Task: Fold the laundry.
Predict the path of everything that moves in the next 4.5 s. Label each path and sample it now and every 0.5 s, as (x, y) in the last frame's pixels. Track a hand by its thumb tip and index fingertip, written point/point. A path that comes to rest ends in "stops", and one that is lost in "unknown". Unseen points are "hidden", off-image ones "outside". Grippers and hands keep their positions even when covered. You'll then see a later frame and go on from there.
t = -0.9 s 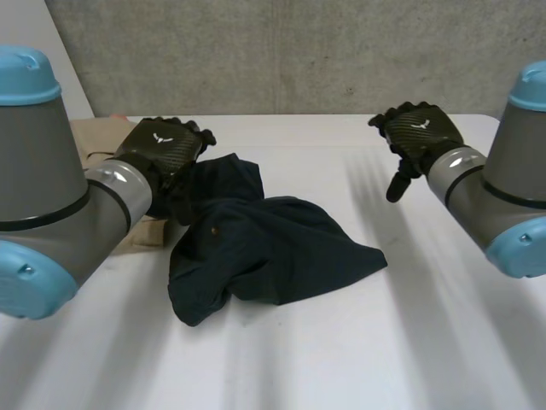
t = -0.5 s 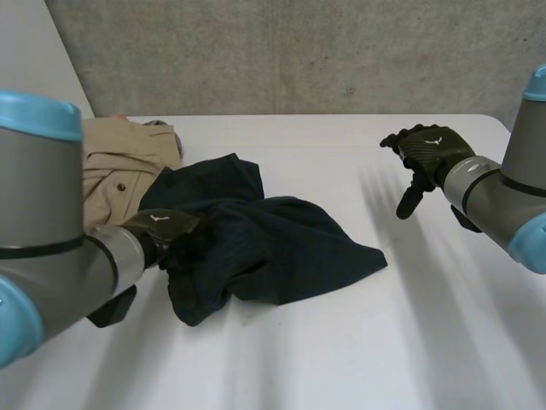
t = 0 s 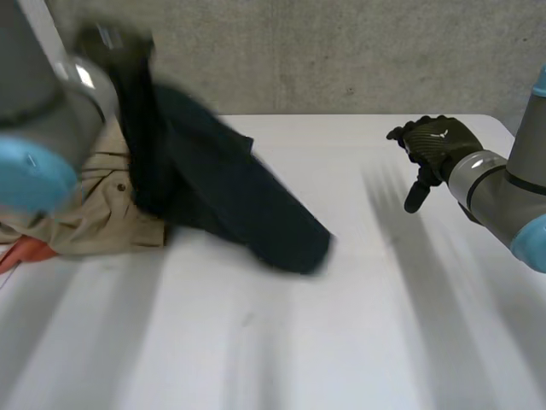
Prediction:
dark navy shorts: (219, 182) (242, 220) (248, 225) (257, 215) (271, 185) (286, 155) (298, 113) (307, 201) (305, 247) (301, 228)
left robot hand: (141, 81)/(148, 58) (317, 169)/(379, 113) (225, 265)/(259, 220) (172, 287)/(189, 250) (177, 198)/(193, 166) (182, 108)/(197, 82) (187, 80)/(201, 57) (204, 249)/(226, 225) (216, 262)/(236, 240) (216, 193)/(239, 139)
right robot hand: (409, 209)/(388, 137) (450, 178)/(436, 102) (398, 230)/(376, 181) (374, 239)/(350, 208) (393, 184)/(375, 156) (412, 129)/(400, 104) (427, 88)/(416, 66) (442, 204)/(426, 183) (427, 226)/(411, 207) (404, 179)/(390, 131)

